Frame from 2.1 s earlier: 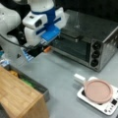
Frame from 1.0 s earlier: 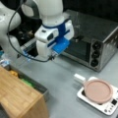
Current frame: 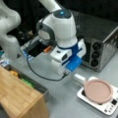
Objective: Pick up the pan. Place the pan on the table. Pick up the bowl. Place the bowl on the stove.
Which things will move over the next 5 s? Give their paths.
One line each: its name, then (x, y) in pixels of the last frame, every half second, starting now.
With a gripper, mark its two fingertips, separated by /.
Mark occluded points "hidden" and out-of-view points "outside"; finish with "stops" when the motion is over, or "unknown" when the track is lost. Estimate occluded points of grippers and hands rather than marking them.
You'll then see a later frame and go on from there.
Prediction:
pink pan with white handle: (96, 90) (96, 90) (96, 90) (96, 90) (96, 90) (96, 90) (95, 91) (94, 88) (89, 82) (78, 75) (64, 70)
gripper: (67, 74)/(77, 65) (72, 80)/(83, 71) (75, 83)/(86, 74) (75, 84)/(86, 75) (76, 84)/(86, 75) (79, 81)/(83, 77) (79, 80)/(82, 78) (78, 78)/(81, 76) (74, 72)/(77, 70) (62, 66)/(64, 64) (49, 62)/(51, 60)

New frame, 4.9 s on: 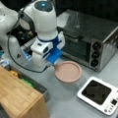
pink pan with white handle: (66, 70) (58, 70) (58, 77) (60, 81) (61, 83) (62, 84) stops
gripper: (51, 63)/(53, 60) (45, 62)/(47, 60) (45, 69)/(47, 67) (48, 75)/(50, 73) (49, 77)/(51, 75) (49, 77)/(51, 75) (46, 80)/(55, 72) (46, 78)/(55, 69) (49, 75)/(59, 66) (52, 74)/(62, 64) (52, 75)/(63, 65)

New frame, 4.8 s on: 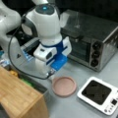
gripper: (52, 74)/(63, 64) (52, 75)/(64, 65) (55, 78)/(67, 67) (52, 89)/(64, 75) (52, 105)/(64, 89) outside/(68, 105) outside outside outside outside outside

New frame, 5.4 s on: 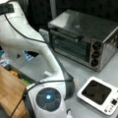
mint green bowl: hidden hidden hidden hidden hidden hidden (83, 115) (87, 111) (92, 105) (97, 100) (99, 94)
orange toy carrot: hidden hidden hidden hidden hidden hidden (87, 115) (92, 111) (98, 106) (103, 102) (105, 96)
gripper: outside outside outside outside outside outside outside outside (83, 114)/(83, 113) (89, 107)/(89, 106) (90, 102)/(91, 101)

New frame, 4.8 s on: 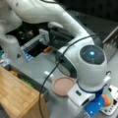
mint green bowl: (98, 97) (100, 90) (100, 85) (99, 86) (97, 86) stops
orange toy carrot: (105, 100) (106, 92) (106, 87) (104, 87) (102, 88) (96, 91) stops
gripper: (90, 104)/(90, 104) (92, 96)/(92, 96) (92, 91)/(92, 90) (90, 92)/(91, 92) (87, 96)/(89, 94) (82, 101)/(91, 93) (81, 102)/(93, 92) (81, 93)/(93, 82) (77, 81)/(89, 70) (66, 69)/(78, 60) (56, 66)/(68, 58)

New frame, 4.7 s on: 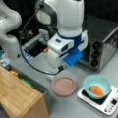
gripper: (62, 68)/(75, 60) (50, 64)/(62, 56) (44, 63)/(55, 56) (43, 68)/(53, 61) (42, 77)/(52, 69) (45, 79)/(55, 71) (47, 82)/(56, 73) (46, 82)/(56, 74) (46, 82)/(56, 74) (46, 82)/(56, 73) (47, 80)/(55, 74)

